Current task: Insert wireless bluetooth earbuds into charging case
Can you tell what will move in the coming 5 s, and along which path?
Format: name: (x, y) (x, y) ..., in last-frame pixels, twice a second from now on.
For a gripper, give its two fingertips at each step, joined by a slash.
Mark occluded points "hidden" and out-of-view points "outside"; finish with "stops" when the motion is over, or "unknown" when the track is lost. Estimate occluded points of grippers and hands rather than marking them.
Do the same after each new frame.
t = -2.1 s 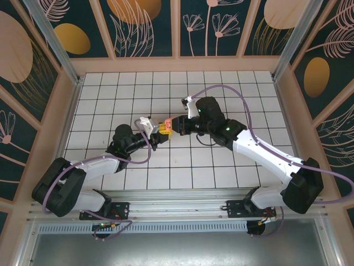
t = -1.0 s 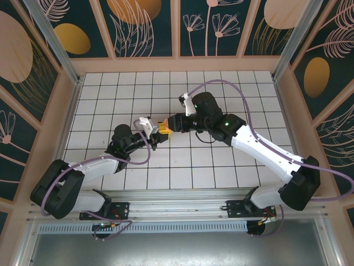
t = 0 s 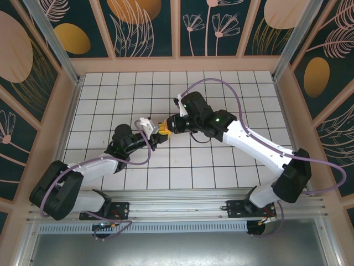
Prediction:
pink earbud charging case: (171, 124) (170, 125) (170, 125) (170, 125) (170, 125) (170, 126) (171, 127) (172, 127) (174, 133) stops
pink wireless earbud: hidden hidden hidden hidden hidden hidden hidden (175, 129) (178, 134) (178, 136) hidden
robot's left gripper: (170, 126)/(172, 129) (170, 127)/(171, 129) (169, 127)/(170, 129) (169, 127)/(170, 129) (169, 127)/(171, 130) (169, 128)/(170, 131) (170, 130)/(171, 132) (171, 130)/(172, 132) (174, 136)/(174, 139) (174, 136)/(174, 139) (173, 133)/(174, 135)
robot's right gripper: (167, 124)/(170, 124) (167, 125)/(170, 125) (166, 124)/(173, 125) (170, 119)/(173, 119) (170, 124)/(171, 125) (167, 126)/(169, 126) (169, 126)/(172, 127) (174, 117)/(177, 117) (177, 118)/(184, 116) (175, 129)/(178, 127) (183, 126)/(187, 123)

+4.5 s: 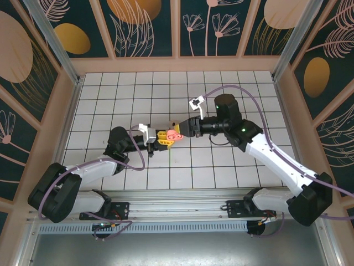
pink earbud charging case: (175, 135) (175, 135) (174, 134) (174, 134) (176, 121) (193, 123) (197, 121) (197, 123) stops
robot's left gripper: (174, 136)/(174, 139) (173, 133)/(174, 135) (174, 135)/(175, 138) (174, 133)/(175, 136) (176, 123)/(177, 125) (193, 125)/(194, 125) (200, 123)/(201, 122) (198, 126)/(200, 125) (195, 126)/(201, 124) (178, 120)/(189, 116) (96, 122)/(114, 111)
robot's right gripper: (175, 129)/(178, 127) (183, 127)/(187, 123) (176, 128)/(179, 124) (177, 133)/(179, 130) (199, 114)/(205, 115) (212, 118)/(218, 121) (212, 123)/(218, 125) (213, 122)/(219, 125) (214, 123)/(219, 126) (213, 125)/(222, 128) (236, 120)/(254, 126)

